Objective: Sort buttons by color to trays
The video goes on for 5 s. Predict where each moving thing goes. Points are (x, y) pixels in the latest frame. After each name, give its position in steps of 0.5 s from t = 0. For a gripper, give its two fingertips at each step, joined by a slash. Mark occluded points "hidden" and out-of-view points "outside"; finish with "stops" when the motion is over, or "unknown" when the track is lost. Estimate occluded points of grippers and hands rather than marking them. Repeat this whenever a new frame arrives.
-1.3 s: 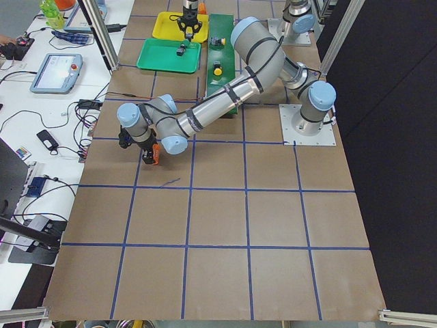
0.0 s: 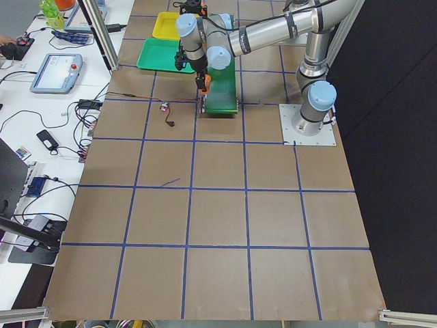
orange cylinder: (206, 83) (210, 84) (215, 86) (219, 87) (220, 85) (221, 82) (221, 80) (221, 77) (221, 75) (221, 73) (221, 70)
yellow push button: hidden hidden hidden (218, 57) (218, 55) (218, 52) (218, 50) (218, 48) (218, 46) (218, 44) (218, 41)
yellow push button: hidden hidden hidden hidden hidden (219, 27) (219, 25) hidden hidden hidden (184, 30)
robot's left gripper: (205, 91)/(207, 78) (215, 93)/(217, 80) (216, 94)/(218, 81) (213, 90)/(215, 77) (200, 72)/(203, 58) (195, 58)/(198, 45) stops
robot's right gripper: (202, 25)/(187, 23) (201, 22)/(187, 18) (200, 22)/(188, 15) (203, 25)/(196, 16) (213, 28)/(210, 19) (217, 31)/(215, 22) (216, 29)/(215, 25) (204, 23)/(203, 20) (188, 24)/(188, 20) (188, 24)/(187, 15) (205, 22)/(203, 13)

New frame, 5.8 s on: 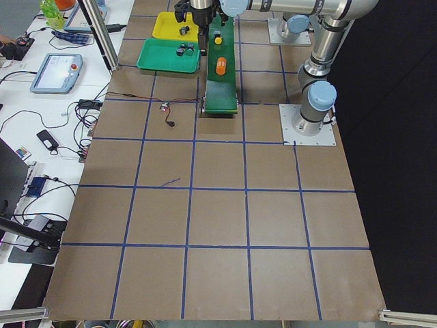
orange cylinder: (221, 66) (221, 63) (221, 61) (221, 59) (221, 56) (221, 54) (221, 52) (221, 50) (221, 48) (221, 46) (221, 44)
yellow push button: (218, 38) (218, 36) (218, 34) (218, 32) (218, 30) (217, 29) (216, 27) (213, 26) (205, 29) (196, 31) hidden
robot's right gripper: (224, 26)/(216, 18) (225, 29)/(215, 22) (227, 32)/(213, 29) (227, 31)/(212, 30) (226, 29)/(212, 28) (224, 26)/(214, 26) (222, 27)/(216, 27) (217, 25)/(211, 25) (199, 26)/(193, 25) (197, 26)/(188, 26) (202, 10)/(187, 11)

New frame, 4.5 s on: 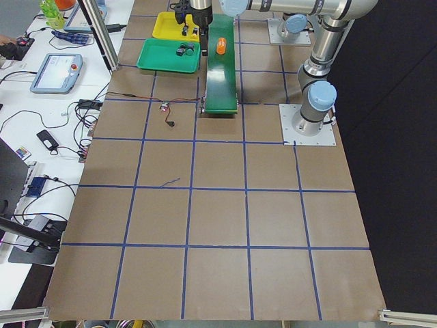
orange cylinder: (221, 46) (221, 44) (221, 42) (221, 40) (221, 38) (221, 36) (221, 34) (221, 32) (221, 31) (221, 29) (221, 27)
robot's right gripper: (198, 26)/(188, 26) (202, 8)/(187, 9) outside outside outside outside outside outside outside outside outside

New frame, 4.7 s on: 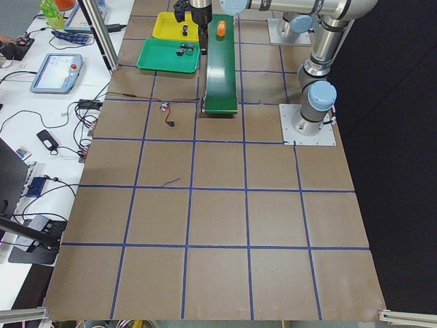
orange cylinder: (221, 28) (221, 26) (221, 25) (221, 23) (221, 21) (221, 20) (221, 18) (221, 16) (221, 15) stops

